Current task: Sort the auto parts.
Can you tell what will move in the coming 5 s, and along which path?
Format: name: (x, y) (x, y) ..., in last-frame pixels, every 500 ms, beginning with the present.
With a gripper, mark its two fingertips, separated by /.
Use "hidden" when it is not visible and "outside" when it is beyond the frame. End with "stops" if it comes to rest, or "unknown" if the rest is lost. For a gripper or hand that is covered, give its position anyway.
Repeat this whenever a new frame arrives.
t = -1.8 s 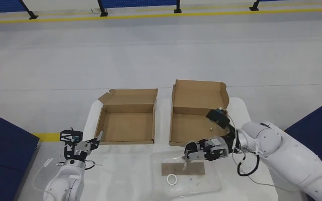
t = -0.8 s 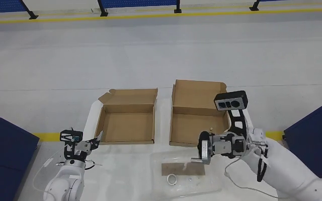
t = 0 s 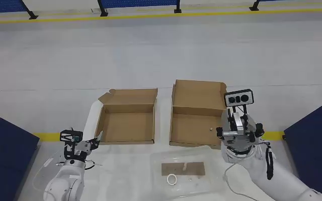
cylindrical metal part: (232, 133) (240, 126) (244, 122) (240, 128) (235, 134) (235, 136) (251, 135) (246, 133) (226, 140) (214, 136) (209, 125)
robot's right gripper: (243, 118)/(236, 119) (251, 108)/(243, 109) (243, 109)/(236, 110) (251, 112)/(244, 113) (245, 119)/(237, 120) (246, 121)/(238, 122) (266, 119)/(257, 120) (260, 118)/(252, 119) (230, 131)/(225, 131) (219, 124)/(216, 124) (204, 120)/(204, 120)

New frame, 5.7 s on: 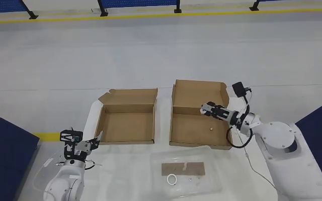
robot's right gripper: (202, 106)/(203, 107) (196, 107)/(198, 107) (197, 107)/(199, 107) (198, 109)/(200, 109) (195, 111)/(197, 112) (198, 120)/(200, 120) (201, 126)/(203, 126) (201, 127)/(203, 127) (193, 123)/(210, 126) (186, 118)/(210, 122) (179, 121)/(202, 118)

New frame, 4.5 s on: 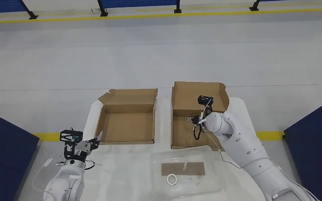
robot's right gripper: (186, 118)/(210, 122) (179, 121)/(202, 118) (176, 134)/(198, 123) (183, 161)/(197, 137) (183, 178)/(190, 148) (185, 187)/(189, 155) (187, 188)/(191, 157) (188, 189)/(192, 158) (191, 191)/(194, 166) (191, 186)/(192, 175) (191, 181)/(191, 181)

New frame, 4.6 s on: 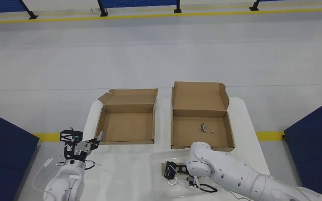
silver flange nut: hidden hidden hidden hidden (181, 175) (177, 176) (175, 176) (172, 176) (172, 175) (177, 173) (184, 173)
robot's right gripper: (190, 185)/(191, 176) (190, 180)/(190, 180) (188, 177)/(188, 176) (184, 174)/(185, 174) (182, 175)/(182, 175) (179, 175)/(179, 174) (168, 182)/(168, 182) (166, 177)/(166, 177) (174, 170)/(174, 171) (178, 171)/(177, 171) (188, 169)/(188, 170)

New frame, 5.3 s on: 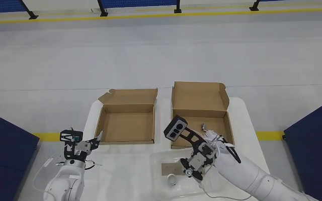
silver flange nut: (189, 172) (211, 168) (229, 164) (235, 164) (230, 163) (225, 151) (218, 142) (209, 140) (209, 141) (223, 138) (226, 138)
robot's right gripper: (192, 169)/(191, 170) (219, 163)/(218, 164) (231, 161)/(230, 162) (244, 159)/(243, 161) (227, 164)/(226, 165) (221, 154)/(220, 155) (223, 141)/(222, 142) (210, 139)/(209, 140) (212, 140)/(211, 141) (226, 137)/(225, 138) (228, 136)/(227, 138)

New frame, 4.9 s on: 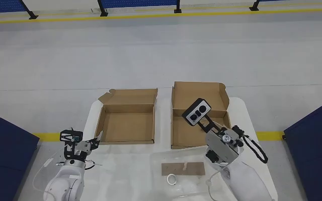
silver flange nut: (226, 139) (224, 136) (219, 137) (214, 139) (209, 141) (215, 140) (222, 138) (232, 138) (235, 137) (231, 137) (226, 137)
robot's right gripper: (229, 137)/(227, 139) (226, 134)/(225, 135) (224, 134)/(223, 135) (214, 140)/(213, 142) (213, 140)/(212, 141) (216, 138)/(215, 139) (224, 138)/(223, 139) (236, 138)/(235, 139) (241, 139)/(240, 140) (233, 136)/(233, 136) (226, 137)/(225, 137)

